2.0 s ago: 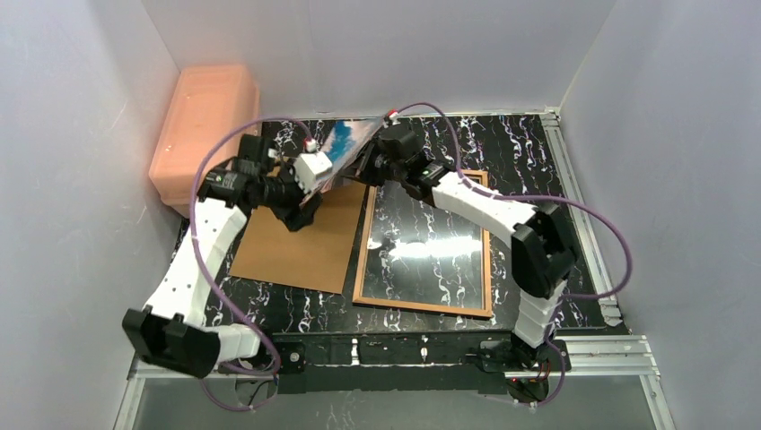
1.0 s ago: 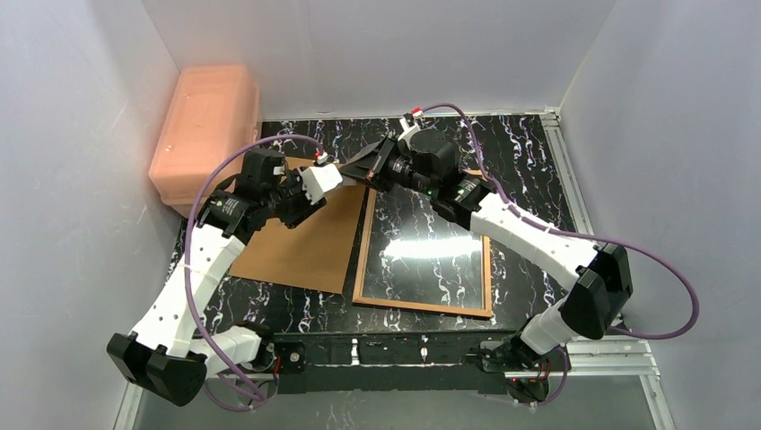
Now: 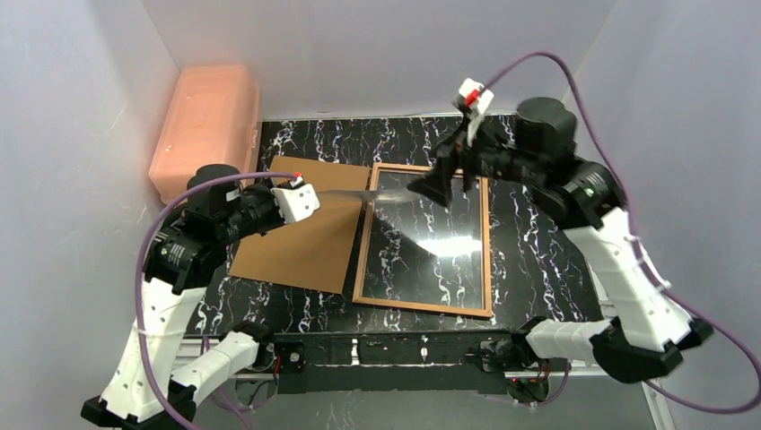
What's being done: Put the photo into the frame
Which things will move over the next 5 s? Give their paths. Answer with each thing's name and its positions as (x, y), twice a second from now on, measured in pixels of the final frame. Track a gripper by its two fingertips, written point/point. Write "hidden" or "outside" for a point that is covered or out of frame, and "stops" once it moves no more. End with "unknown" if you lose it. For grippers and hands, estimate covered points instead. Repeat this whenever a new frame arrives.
photo with white back: (363, 197) (360, 235) (361, 234) (362, 227) (350, 207) (335, 177) (389, 195) (410, 231) (423, 238) (422, 234) (421, 232)
robot's left gripper: (293, 198)/(293, 198) (290, 195)/(290, 195) (290, 194)/(290, 194) (290, 192)/(290, 192) (275, 159)/(294, 196) (238, 98)/(281, 131) (247, 119)/(288, 145) (283, 177)/(312, 203) (285, 187)/(313, 213) stops
robot's right gripper: (407, 183)/(427, 154) (405, 233)/(411, 197) (380, 258)/(382, 221) (369, 249)/(373, 232) (376, 217)/(376, 217) (349, 173)/(349, 173) (416, 175)/(416, 175) (443, 204)/(443, 204) (461, 214)/(461, 214) stops

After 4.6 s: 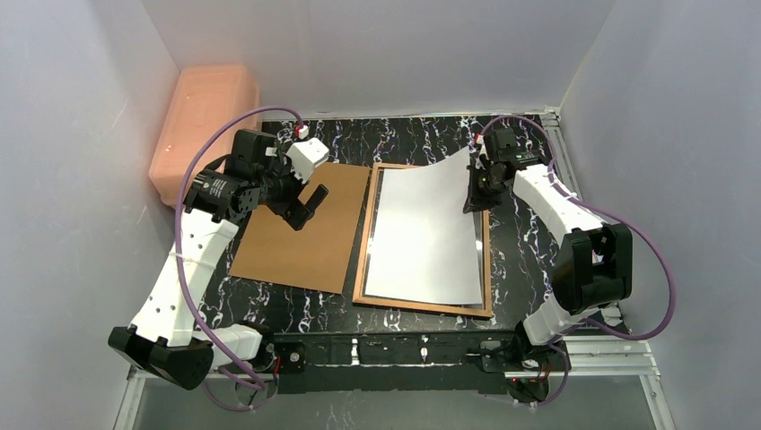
photo with white back: (422, 233) (420, 232) (420, 233) (424, 236) (424, 236) (427, 236) (430, 236) (435, 236) (445, 235) (454, 234) (454, 234)
wooden picture frame: (427, 238) (427, 238) (427, 238) (427, 238) (427, 238) (428, 238) (430, 238) (435, 237) (446, 236) (457, 234) (457, 234)
robot's left gripper: (286, 189)/(314, 215) (285, 190)/(313, 216) (284, 190)/(312, 216) (283, 193)/(311, 219) (281, 198)/(310, 220) (246, 220)/(273, 234) (228, 220)/(255, 236) (222, 226)/(245, 245) (216, 235)/(231, 253) (224, 226)/(235, 242) (234, 220)/(247, 235)
robot's right gripper: (465, 210)/(465, 210) (462, 211)/(462, 211) (450, 210)/(468, 213) (458, 207)/(490, 209) (452, 196)/(486, 197) (343, 219)/(375, 214) (327, 246)/(358, 241) (346, 241)/(377, 238) (358, 235)/(389, 233) (353, 235)/(384, 232) (354, 227)/(385, 227)

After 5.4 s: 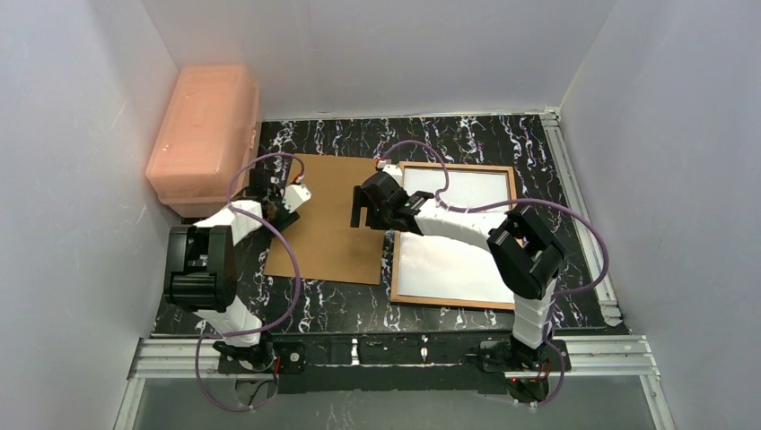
robot's left gripper: (260, 215)/(273, 230) (251, 207)/(268, 220) (254, 213)/(271, 224) (255, 215)/(270, 224) (255, 216)/(270, 225) (263, 220)/(277, 227) (271, 218)/(282, 223) (274, 220)/(280, 222) (274, 220)/(279, 222) (276, 220)/(281, 222) (287, 220)/(291, 223)
robot's right gripper: (352, 220)/(383, 223) (361, 220)/(393, 222) (371, 215)/(402, 219) (359, 219)/(391, 221) (363, 225)/(393, 227) (368, 222)/(398, 225) (363, 218)/(393, 224) (359, 214)/(386, 226) (359, 215)/(383, 232) (360, 208)/(384, 226) (372, 205)/(396, 224)

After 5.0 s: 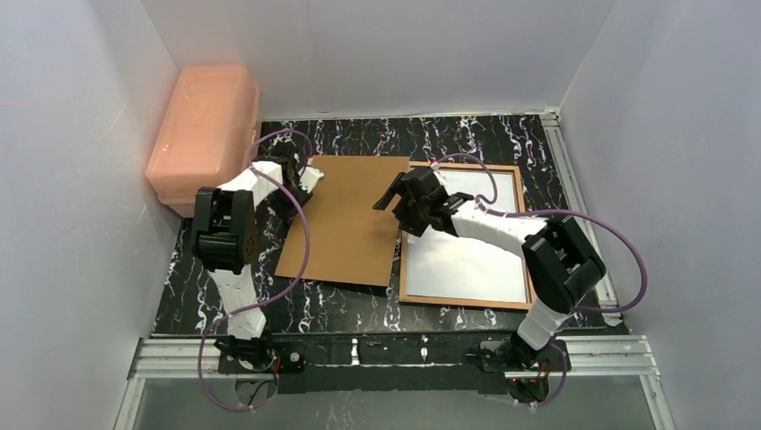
brown backing board: (346, 220) (363, 220) (373, 224) (375, 225) (375, 225) (375, 225) (371, 217) (367, 206) (345, 185) (308, 176) (288, 159)
robot's left gripper: (288, 221)/(292, 224) (303, 225)/(307, 228) (314, 228)/(317, 230) (314, 228)/(316, 230) (314, 228)/(316, 230) (314, 228)/(316, 230) (314, 228)/(316, 230) (313, 226)/(317, 229) (278, 114)/(312, 126) (274, 130)/(309, 137) (279, 141)/(306, 143)
robot's right gripper: (374, 206)/(397, 225) (393, 203)/(415, 224) (405, 210)/(429, 228) (413, 209)/(440, 223) (409, 210)/(430, 222) (411, 219)/(423, 228) (403, 195)/(409, 204) (399, 198)/(399, 198) (361, 176)/(362, 176) (330, 188)/(330, 188) (311, 186)/(312, 186)

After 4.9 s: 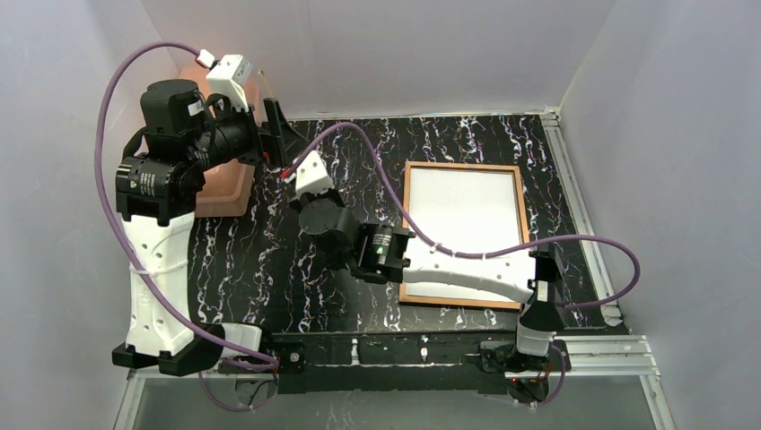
brown backing board: (288, 160) (288, 152) (304, 164) (324, 131) (330, 135) (338, 146) (348, 155) (350, 150) (428, 141) (497, 134) (516, 139)
robot's left gripper: (277, 139)/(308, 142) (284, 142)/(290, 142) (287, 150)/(288, 150) (300, 129)/(300, 129) (297, 142)/(297, 142) (303, 151)/(303, 151) (310, 153)/(310, 153) (293, 130)/(316, 138) (296, 170)/(323, 182) (362, 211)/(383, 222) (395, 224)/(411, 231)
robot's right gripper: (315, 184)/(315, 184) (295, 188)/(295, 188) (259, 214)/(291, 195) (324, 201)/(352, 176) (363, 191)/(384, 168) (408, 154)/(426, 138) (409, 149)/(407, 141) (416, 148)/(416, 147) (464, 124)/(464, 124) (522, 123)/(523, 123) (540, 128)/(540, 129)

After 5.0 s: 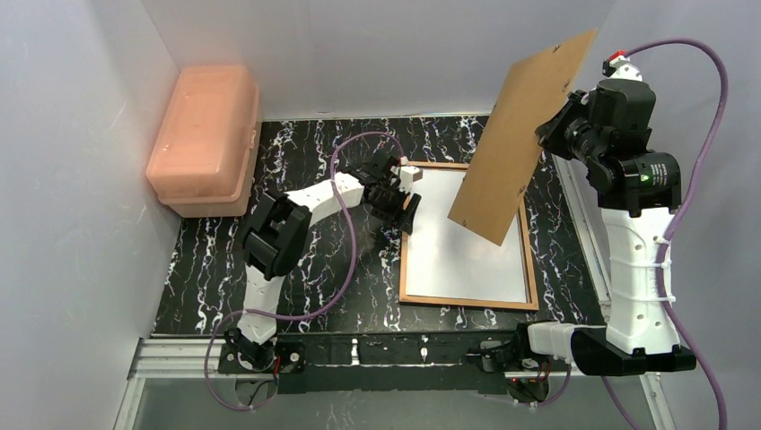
photo with white back: (464, 234) (464, 234) (436, 233) (403, 232) stops
wooden picture frame: (466, 234) (466, 234) (438, 233) (404, 233) stops
brown backing board: (517, 139) (508, 141) (483, 152) (444, 161) (422, 182) (415, 202) (407, 205) (405, 209) (403, 212) stops
robot's left gripper: (395, 224)/(411, 232) (397, 221)/(408, 226) (382, 217)/(386, 218) (332, 219)/(336, 219) (324, 222)/(329, 222) (325, 220)/(328, 220) (326, 221)/(330, 221) stops
robot's right gripper: (540, 129)/(540, 129) (532, 130)/(533, 130) (514, 136)/(515, 136) (476, 140)/(476, 141) (459, 162)/(459, 163) (452, 177)/(453, 178) (446, 184)/(446, 184) (444, 184)/(444, 184) (442, 192)/(443, 193) stops

